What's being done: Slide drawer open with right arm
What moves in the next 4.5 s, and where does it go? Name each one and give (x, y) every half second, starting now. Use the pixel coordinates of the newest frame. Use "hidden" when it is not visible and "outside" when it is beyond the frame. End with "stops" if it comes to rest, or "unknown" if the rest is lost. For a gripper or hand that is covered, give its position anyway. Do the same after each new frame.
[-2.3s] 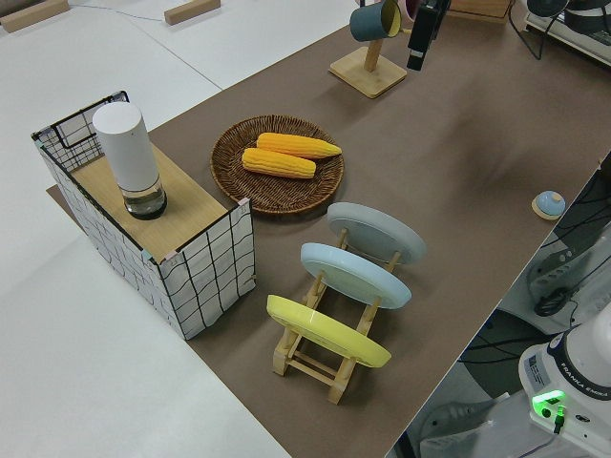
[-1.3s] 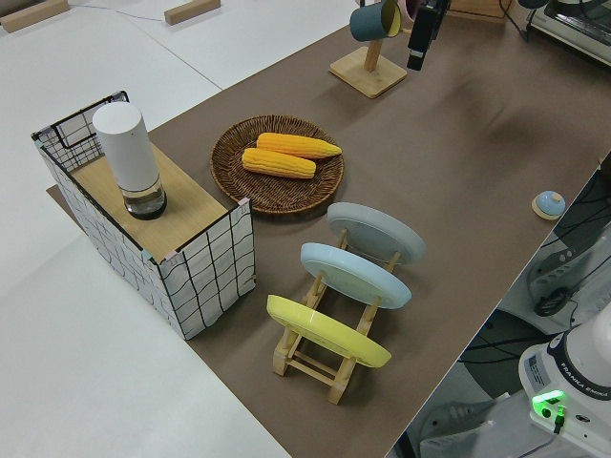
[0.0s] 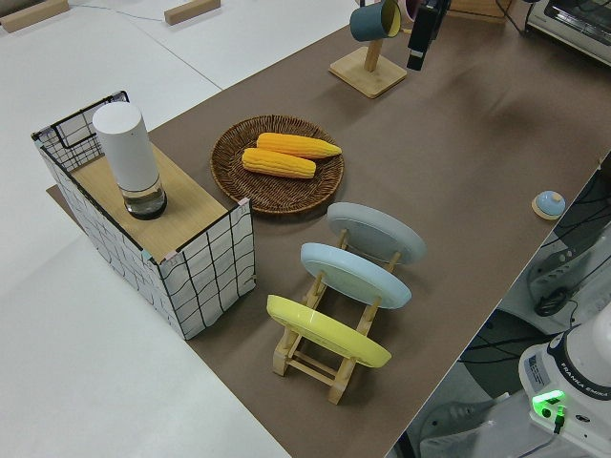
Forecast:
wooden drawer: hidden hidden hidden hidden (479, 5) (486, 6) (491, 7) (495, 7) stops

